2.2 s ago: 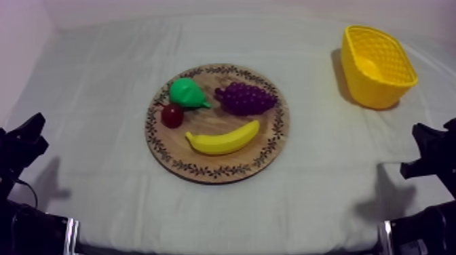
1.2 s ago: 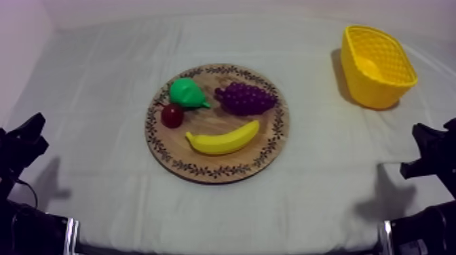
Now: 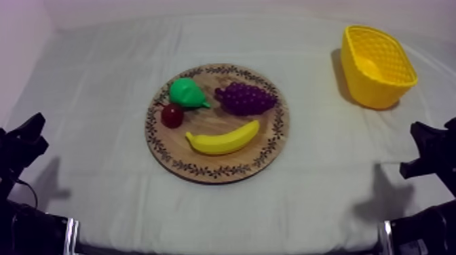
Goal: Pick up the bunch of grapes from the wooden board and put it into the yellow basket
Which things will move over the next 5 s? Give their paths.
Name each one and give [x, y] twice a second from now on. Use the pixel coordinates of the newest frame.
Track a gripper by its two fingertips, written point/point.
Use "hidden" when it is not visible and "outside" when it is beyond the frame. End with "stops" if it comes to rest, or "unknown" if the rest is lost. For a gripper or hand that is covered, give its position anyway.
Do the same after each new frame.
robot's right gripper: [418, 132]/[418, 132] [420, 113]/[421, 112] [415, 82]/[416, 81] [398, 44]/[398, 43] [372, 24]/[372, 23] [345, 2]/[346, 1] outside outside [259, 14]/[259, 13] [257, 41]/[260, 33] [254, 55]/[267, 20]

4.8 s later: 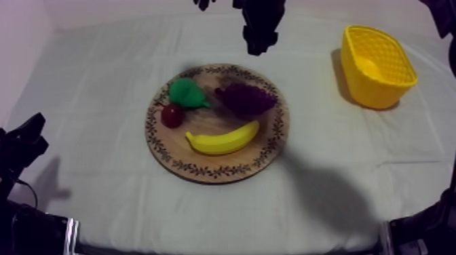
purple bunch of grapes: [246, 98] [246, 98] [246, 98] [246, 98] [245, 98] [256, 74] [271, 44] [286, 15] [312, 5] [345, 1] [371, 2]
robot's right gripper: [254, 51]/[264, 24] [254, 63]/[266, 28] [254, 89]/[263, 55] [246, 107]/[254, 74] [245, 109]/[252, 84] [245, 102]/[251, 79] [257, 65]/[266, 41] [280, 25]/[295, 4] [300, 6]/outside outside outside

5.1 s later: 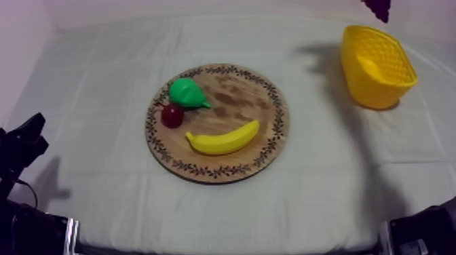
purple bunch of grapes: [376, 3] [390, 31] [388, 59] [378, 62] [378, 79] stops
robot's right gripper: outside [381, 30]/[405, 27] [377, 60]/[401, 57] [368, 61]/[400, 55] [387, 44]/[407, 41] [396, 45]/[413, 42] [402, 60]/[418, 57] [413, 87]/[426, 85] [423, 114]/[426, 114] [424, 125]/[424, 125] [424, 129]/[425, 129]

